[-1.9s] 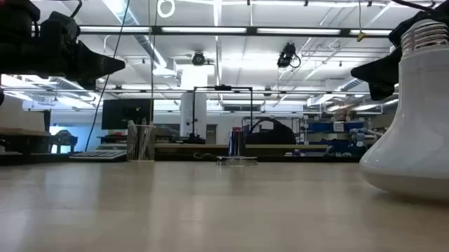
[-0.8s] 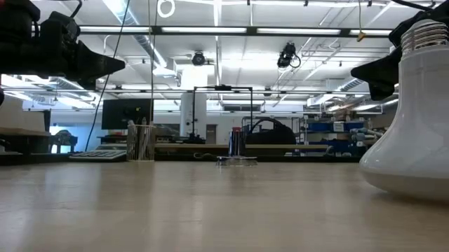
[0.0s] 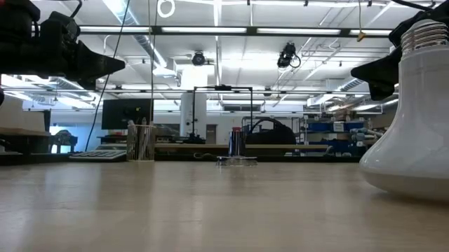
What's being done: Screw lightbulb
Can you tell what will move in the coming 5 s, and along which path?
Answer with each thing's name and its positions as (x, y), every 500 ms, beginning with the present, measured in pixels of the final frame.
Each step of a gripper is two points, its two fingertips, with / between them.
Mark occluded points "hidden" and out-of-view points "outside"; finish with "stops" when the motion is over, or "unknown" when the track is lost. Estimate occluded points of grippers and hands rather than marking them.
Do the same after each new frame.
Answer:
white light bulb: (423, 118) (423, 118) (423, 118) (423, 118) (423, 118) (423, 118) (423, 118) (423, 118) (384, 126) (326, 133) (304, 136)
robot's right gripper: (353, 73)/(352, 74) (353, 73)/(352, 74) (352, 38)/(351, 39) (351, 41)/(350, 43) (352, 43)/(344, 57) (391, 4)/(362, 40) outside/(393, 33) outside/(427, 85) (387, 111)/(356, 114) (278, 117)/(275, 115) (253, 82)/(253, 84)

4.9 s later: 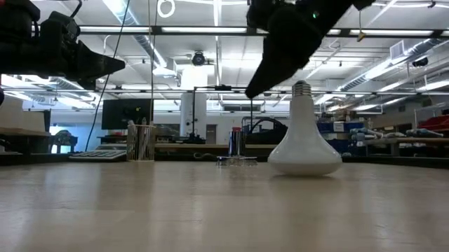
white light bulb: (304, 136) (307, 136) (306, 136) (295, 136) (288, 137) (281, 136) (292, 125) (313, 132) (318, 145) (315, 148) (316, 148)
robot's left gripper: (124, 64)/(124, 64) (124, 64)/(124, 64) (124, 64)/(124, 64) (123, 50)/(123, 50) (123, 47)/(123, 46) (123, 49)/(123, 48) (123, 52)/(123, 51) (124, 58)/(124, 58) (123, 63)/(123, 63) (123, 70)/(123, 69) (135, 71)/(131, 67)
robot's right gripper: (250, 94)/(251, 96) (319, 59)/(311, 62) (340, 99)/(334, 103) (294, 110)/(297, 116) (287, 116)/(290, 123) (276, 112)/(278, 118) (269, 99)/(272, 106) (297, 123)/(298, 129) (282, 154)/(282, 157) (247, 100)/(249, 110) (264, 70)/(264, 76)

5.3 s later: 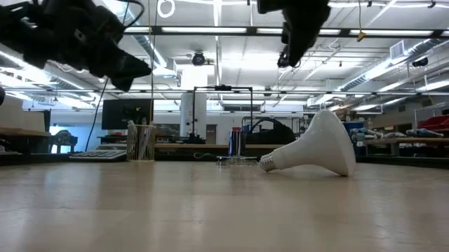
white light bulb: (316, 148) (308, 147) (300, 146) (292, 145) (289, 120) (286, 95) (283, 71) hidden hidden hidden hidden
robot's left gripper: (153, 67)/(150, 64) (205, 81)/(201, 78) (258, 124)/(252, 125) (271, 135)/(259, 141) (263, 160)/(250, 168) (261, 163)/(253, 167) (266, 88)/(262, 87) outside outside outside outside
robot's right gripper: (298, 64)/(298, 65) (365, 91)/(364, 92) (359, 136)/(358, 137) (339, 145)/(339, 145) (322, 142)/(322, 142) (322, 139)/(322, 139) (317, 61)/(317, 63) (308, 4)/(309, 10) outside outside outside

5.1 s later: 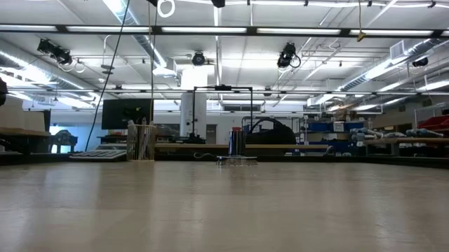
white light bulb: hidden hidden hidden hidden hidden hidden hidden hidden hidden (258, 6) (265, 27)
robot's left gripper: outside outside outside outside outside outside outside outside (241, 13)/(241, 5) (228, 53)/(228, 53) (219, 73)/(219, 73)
robot's right gripper: outside outside outside outside outside outside outside outside outside outside/(253, 1) (258, 41)/(263, 49)

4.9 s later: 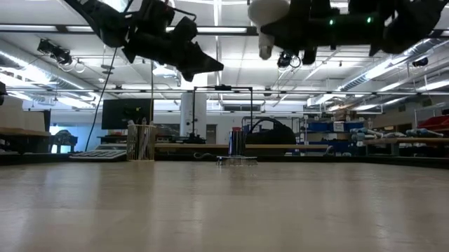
white light bulb: (268, 22) (255, 47) (258, 43) (255, 41) (255, 39) (256, 35) (257, 32) (256, 38) (236, 72) (229, 96) (227, 102)
chrome lamp socket: (237, 150) (237, 150) (239, 150) (240, 150) (240, 150) (244, 150) (240, 150) (228, 150) stops
robot's left gripper: (222, 66)/(222, 66) (222, 111)/(222, 111) (232, 129)/(232, 129) (233, 139)/(233, 139) (229, 150)/(229, 150) (234, 162)/(234, 162) (234, 154)/(234, 154) (228, 97)/(228, 97) (217, 77)/(217, 77) (210, 44)/(210, 44) (213, 42)/(213, 42)
robot's right gripper: (261, 32)/(265, 41) (250, 56)/(256, 62) (251, 51)/(258, 58) (250, 49)/(256, 56) (250, 48)/(256, 55) (250, 46)/(256, 53) (255, 32)/(260, 40) (250, 49)/(256, 57) (231, 82)/(238, 87) (224, 103)/(232, 106) (221, 112)/(229, 114)

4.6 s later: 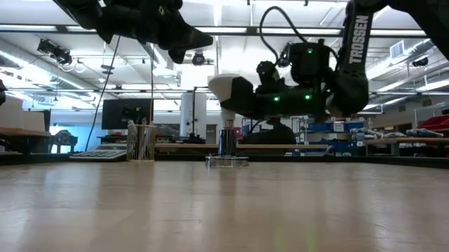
white light bulb: (227, 99) (227, 103) (226, 106) stops
robot's left gripper: (211, 39)/(211, 39) (214, 52)/(214, 52) (228, 70)/(228, 70) (235, 81)/(235, 81) (235, 83)/(235, 83) stops
robot's right gripper: (222, 106)/(230, 109) (221, 112)/(229, 115) (221, 115)/(229, 117) (220, 115)/(229, 117) (218, 115)/(229, 118) (224, 110)/(236, 112) (249, 89)/(257, 91) (249, 97)/(250, 98) (244, 94)/(245, 94) (247, 78)/(248, 78) (243, 91)/(244, 91)

